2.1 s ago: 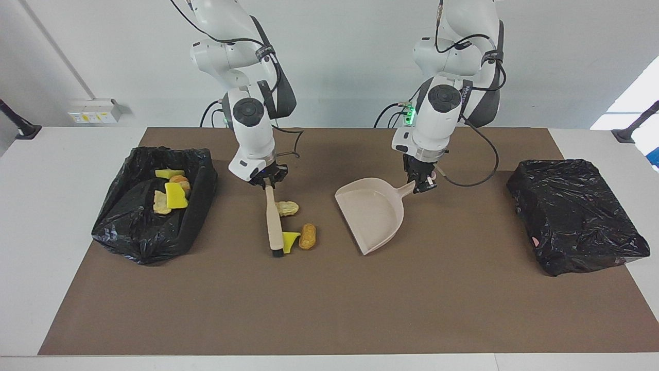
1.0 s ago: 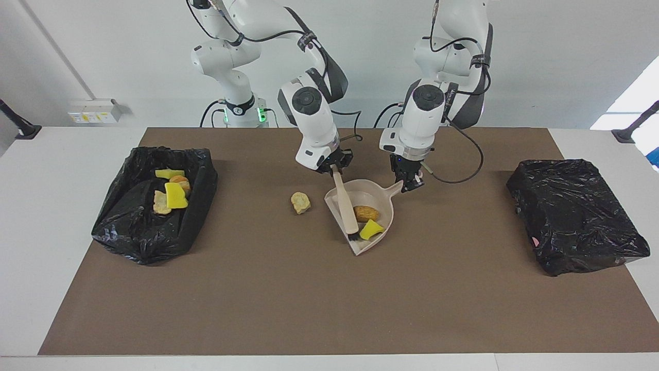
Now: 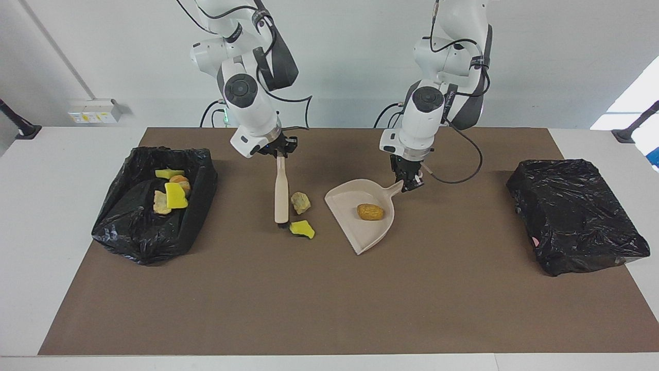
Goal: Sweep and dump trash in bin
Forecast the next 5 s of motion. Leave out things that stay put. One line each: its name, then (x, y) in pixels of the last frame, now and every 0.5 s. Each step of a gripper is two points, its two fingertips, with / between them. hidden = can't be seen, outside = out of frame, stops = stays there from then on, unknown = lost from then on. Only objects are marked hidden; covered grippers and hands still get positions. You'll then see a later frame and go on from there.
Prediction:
beige hand brush: (281, 191) (268, 190) (294, 195) (335, 190) (338, 187) (316, 201) (328, 205) (352, 193) (347, 185) (343, 177) (342, 175)
yellow sponge piece: (302, 229) (284, 228) (289, 239) (325, 229) (328, 228) (331, 230) (343, 228) (373, 218) (368, 210) (361, 206) (356, 206)
small toy croissant: (300, 202) (300, 202) (309, 203) (349, 204) (353, 204) (353, 204) (355, 204) (366, 202) stops
robot's right gripper: (277, 157)/(285, 156) (270, 157)/(277, 157) (291, 166)/(299, 165) (331, 161)/(339, 160) (329, 155)/(337, 154) (297, 174)/(305, 172) (311, 177)/(319, 174) (334, 166)/(342, 163) (328, 158)/(336, 155) (330, 149)/(337, 147) (325, 147)/(333, 144)

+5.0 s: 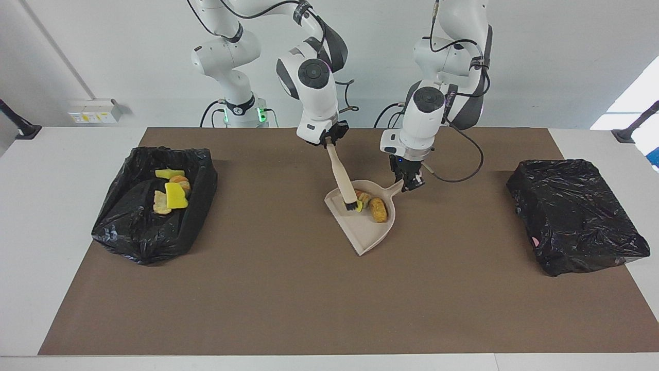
beige hand brush: (342, 175) (341, 174) (326, 176) (333, 171) (351, 160) (359, 157) (361, 154) stops
beige dustpan: (362, 213) (363, 214) (369, 218) (406, 225) (467, 227) (543, 222) (598, 201) (609, 191) (605, 182) (608, 183) (615, 187)
yellow sponge piece: (356, 206) (346, 208) (351, 212) (385, 220) (440, 224) (511, 224) (565, 200) (578, 189) (561, 188) (553, 188) (549, 189)
small toy croissant: (362, 199) (362, 199) (363, 202) (395, 208) (446, 211) (513, 209) (565, 188) (581, 179) (567, 173) (561, 174) (558, 178)
oval brown bread roll: (378, 210) (378, 210) (383, 214) (420, 218) (477, 217) (546, 211) (602, 191) (616, 185) (589, 184) (577, 198) (570, 218)
robot's left gripper: (398, 184)/(404, 191) (398, 185)/(404, 191) (401, 186)/(408, 193) (432, 189)/(441, 195) (481, 180)/(492, 185) (545, 173)/(557, 177) (604, 155)/(617, 159) (637, 147)/(650, 152) (650, 141)/outside outside outside
robot's right gripper: (325, 147)/(333, 144) (324, 145)/(332, 142) (318, 144)/(326, 143) (324, 142)/(333, 142) (343, 133)/(351, 133) (352, 131)/(359, 131) (352, 131)/(364, 131) (342, 123)/(368, 123) (321, 126)/(350, 122) (269, 141)/(301, 131) (215, 152)/(248, 141)

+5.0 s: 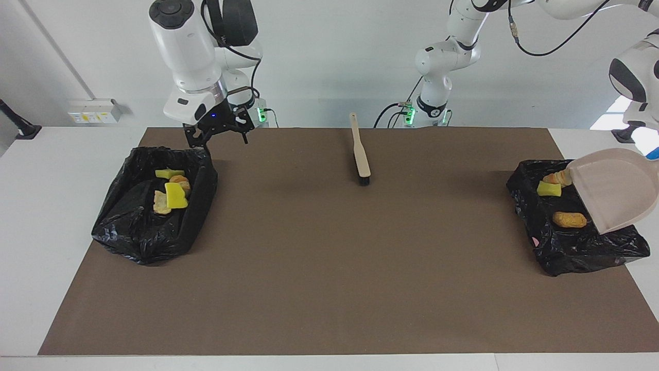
beige dustpan: (616, 188) (622, 191) (600, 187) (541, 189) (458, 205) (404, 230) (360, 239) stops
robot's left gripper: outside outside outside (565, 141)/(578, 147) (470, 154)/(482, 157) (407, 179)/(418, 181) (360, 195)/(370, 197) (358, 198)/(367, 198) (357, 201)/(366, 201) (349, 200)/(372, 200) (365, 206)/(393, 204)
robot's right gripper: (210, 153)/(244, 142) (165, 155)/(202, 150) (156, 152)/(193, 152) (155, 138)/(191, 140) stops

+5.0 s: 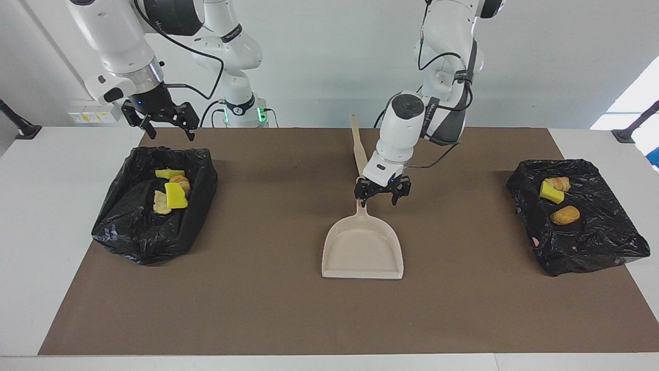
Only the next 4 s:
robot's left gripper: (363, 205)/(391, 203) (418, 194)/(448, 192) (468, 164)/(500, 165) (511, 145)/(545, 145) (522, 126)/(558, 126) (520, 128)/(556, 128) (520, 124)/(556, 123) stops

